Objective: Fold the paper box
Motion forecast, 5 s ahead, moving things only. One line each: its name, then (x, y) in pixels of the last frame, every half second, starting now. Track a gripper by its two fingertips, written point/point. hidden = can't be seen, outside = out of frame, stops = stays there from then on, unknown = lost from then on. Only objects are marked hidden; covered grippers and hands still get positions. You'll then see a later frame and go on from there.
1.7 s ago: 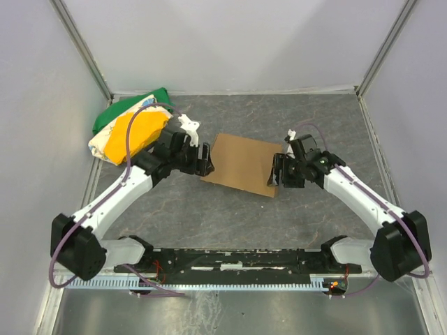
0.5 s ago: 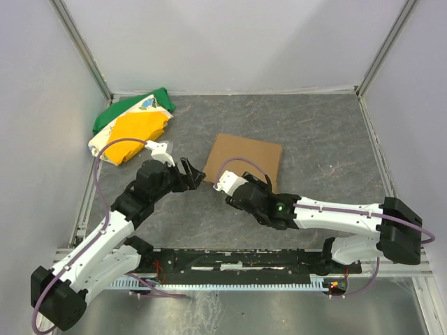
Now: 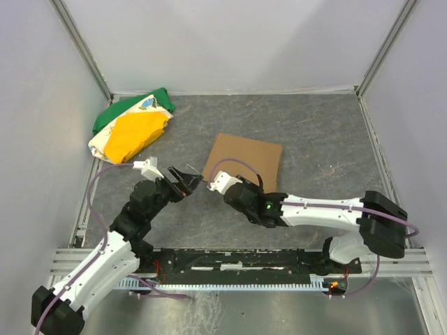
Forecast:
brown cardboard box: (243, 165) (250, 161) (256, 158) (256, 157) (257, 156) (258, 154) stops
robot's left gripper: (188, 183)/(201, 176) (195, 179)/(206, 170) (196, 177)/(206, 166) (194, 181)/(199, 168) (198, 167)/(204, 154) (205, 155)/(210, 145) (207, 149)/(212, 139) (205, 150)/(211, 140) (208, 112)/(219, 104) (222, 134)/(232, 127) (219, 150)/(230, 144)
robot's right gripper: (244, 192)/(250, 184) (258, 174)/(258, 174) (257, 178)/(257, 178) (255, 178)/(255, 178) (254, 176)/(254, 176) (253, 175)/(253, 175) (254, 172)/(254, 172) (257, 173)/(263, 167) (285, 152)/(311, 155) (279, 159)/(299, 169) (268, 155)/(286, 165)

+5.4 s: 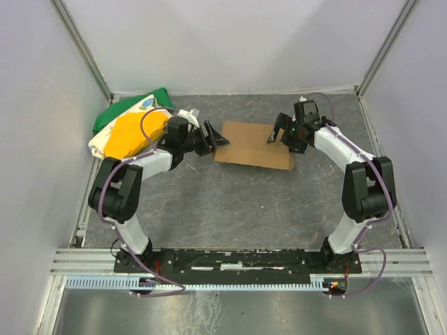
brown cardboard box: (254, 146) (249, 156) stops
robot's left gripper: (218, 149)/(230, 143) (208, 157)/(224, 151) (200, 170)/(217, 166) (205, 167)/(222, 165) (206, 175)/(224, 173) (205, 170)/(224, 169) (211, 176)/(230, 176) (213, 173)/(231, 174) (210, 172)/(229, 172) (205, 173)/(225, 174) (209, 172)/(228, 173)
robot's right gripper: (268, 141)/(287, 150) (268, 156)/(289, 161) (275, 179)/(297, 182) (268, 178)/(290, 179) (268, 179)/(289, 179) (266, 176)/(288, 176) (264, 177)/(285, 176) (263, 177)/(283, 177) (263, 177)/(284, 177) (265, 177)/(285, 177) (268, 179)/(286, 179)

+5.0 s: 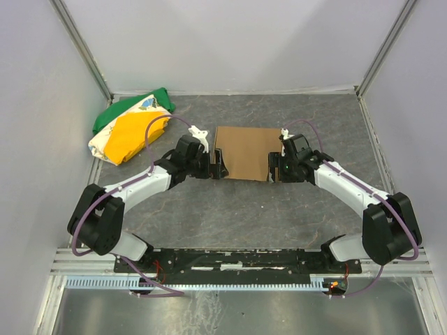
robot's left gripper: (208, 172)/(228, 173) (212, 173)/(230, 175) (212, 174)/(231, 176) (213, 175)/(231, 176) (212, 177)/(231, 178) (207, 179)/(226, 179) (202, 176)/(222, 176) (204, 171)/(214, 171) (219, 170)/(222, 171) (217, 175)/(220, 175) (213, 182)/(215, 182)
robot's right gripper: (268, 179)/(286, 179) (267, 180)/(286, 180) (267, 180)/(285, 179) (268, 181)/(285, 181) (268, 183)/(284, 183) (271, 184)/(287, 183) (277, 177)/(285, 177) (264, 161)/(264, 161) (262, 158)/(262, 158) stops

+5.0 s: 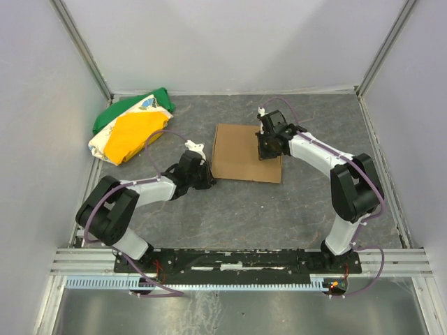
robot's left gripper: (213, 182)/(215, 182) (215, 180)/(218, 180) (213, 176)/(215, 176) (204, 166)/(215, 166) (208, 169)/(221, 169) (207, 168)/(220, 168) (211, 166)/(223, 166) (212, 165)/(223, 165) (213, 163)/(224, 163) (214, 164)/(225, 164) (215, 168)/(224, 168)
robot's right gripper: (261, 157)/(261, 157) (260, 157)/(260, 157) (260, 157)/(260, 157) (261, 158)/(261, 158) (263, 170)/(281, 170) (261, 173)/(283, 175) stops

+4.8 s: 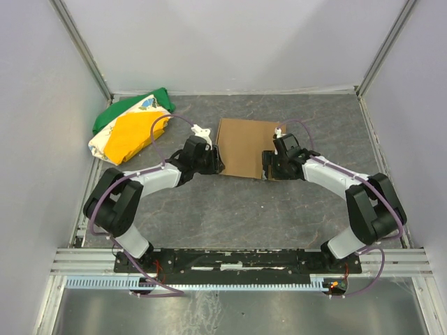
robot's left gripper: (215, 167)/(225, 167) (213, 167)/(223, 167) (206, 168)/(217, 168) (209, 167)/(219, 167) (204, 165)/(214, 166) (205, 181)/(210, 180) (201, 186)/(205, 186) (206, 179)/(214, 179) (210, 177)/(219, 177) (205, 175)/(214, 175) (201, 175)/(211, 175)
robot's right gripper: (262, 177)/(281, 177) (262, 173)/(282, 174) (262, 173)/(283, 174) (262, 174)/(283, 175) (268, 165)/(279, 165) (260, 155)/(260, 155) (258, 153)/(258, 153) stops

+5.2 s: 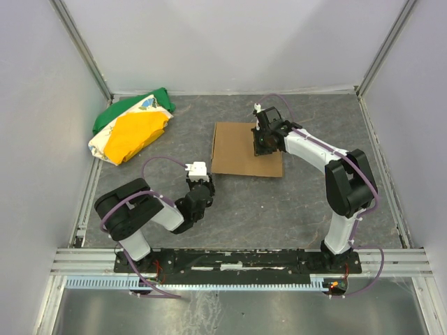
robot's left gripper: (201, 175)/(211, 175) (194, 169)/(205, 169) (195, 161)/(217, 160) (195, 166)/(216, 163) (188, 168)/(209, 164) (190, 168)/(210, 164) (198, 150)/(219, 144) (195, 155)/(216, 150) (197, 152)/(219, 149) (200, 157)/(222, 156) (201, 156)/(223, 154)
robot's right gripper: (256, 153)/(256, 153) (256, 156)/(274, 156) (264, 170)/(285, 172) (251, 184)/(267, 193) (246, 161)/(256, 172) (250, 165)/(258, 177) (252, 165)/(258, 177) (256, 150)/(258, 158) (260, 158)/(276, 162) (271, 173)/(294, 174) (271, 164)/(293, 167)

